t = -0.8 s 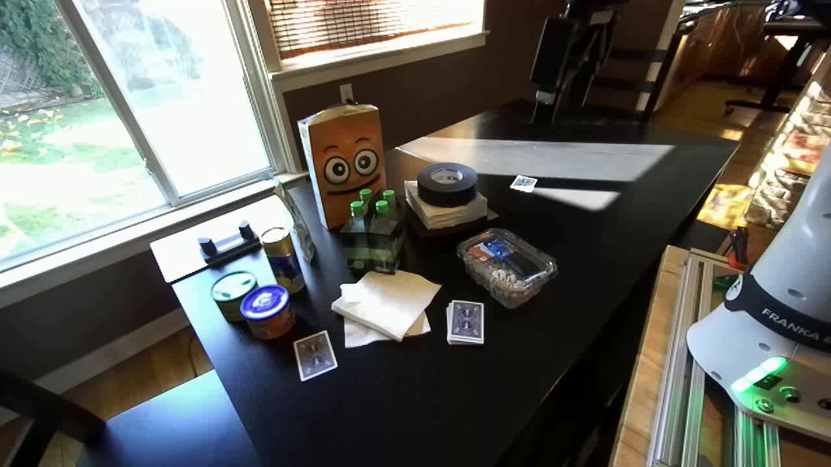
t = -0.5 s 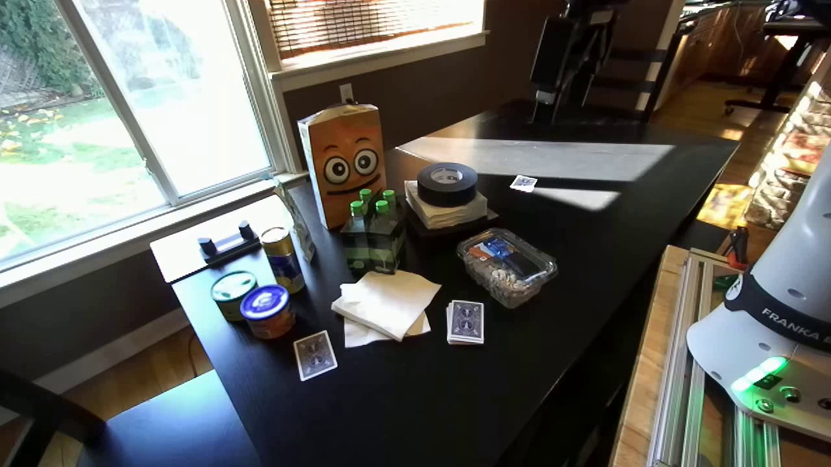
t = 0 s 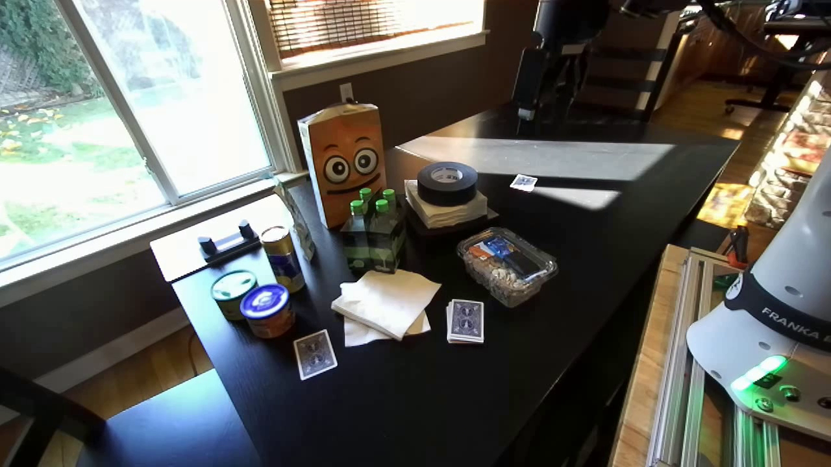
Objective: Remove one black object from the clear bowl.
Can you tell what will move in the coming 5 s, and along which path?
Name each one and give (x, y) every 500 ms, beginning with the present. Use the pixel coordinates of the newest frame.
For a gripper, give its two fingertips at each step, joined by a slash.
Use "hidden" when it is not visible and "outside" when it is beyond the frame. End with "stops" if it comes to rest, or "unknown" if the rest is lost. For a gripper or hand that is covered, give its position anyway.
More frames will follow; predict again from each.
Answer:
gripper: (555, 124)/(526, 136) (543, 158)/(511, 164) (529, 177)/(490, 181) (543, 185)/(502, 190) (531, 217)/(493, 222) (520, 218)/(485, 214) (517, 215)/(485, 213) (513, 224)/(484, 221) (505, 237)/(486, 236) stops

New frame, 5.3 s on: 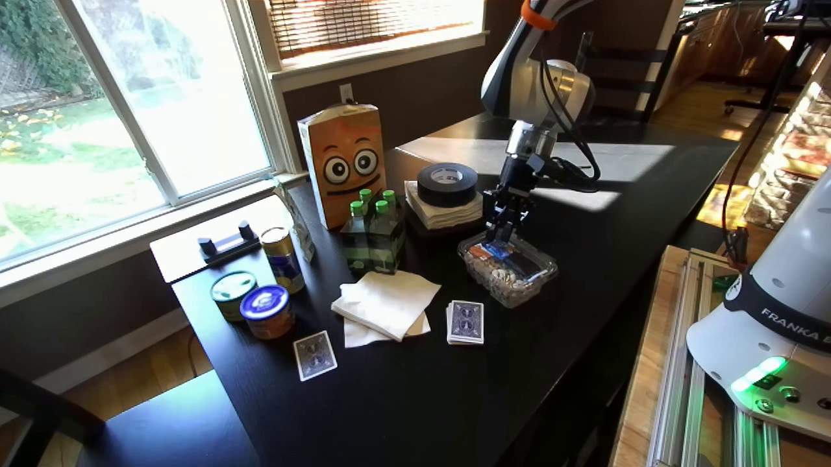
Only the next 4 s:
black and blue snack bar: (513, 259) (506, 255) (500, 251) (489, 263) (480, 294) (472, 322) (442, 365) (415, 397) (399, 416)
gripper: (505, 242)/(491, 240) (499, 245)/(499, 245) (492, 237)/(491, 237) (470, 230)/(470, 230) (456, 280)/(455, 280) (453, 284)/(453, 284) (408, 355)/(408, 355) (376, 391)/(368, 394) (395, 338)/(368, 349)

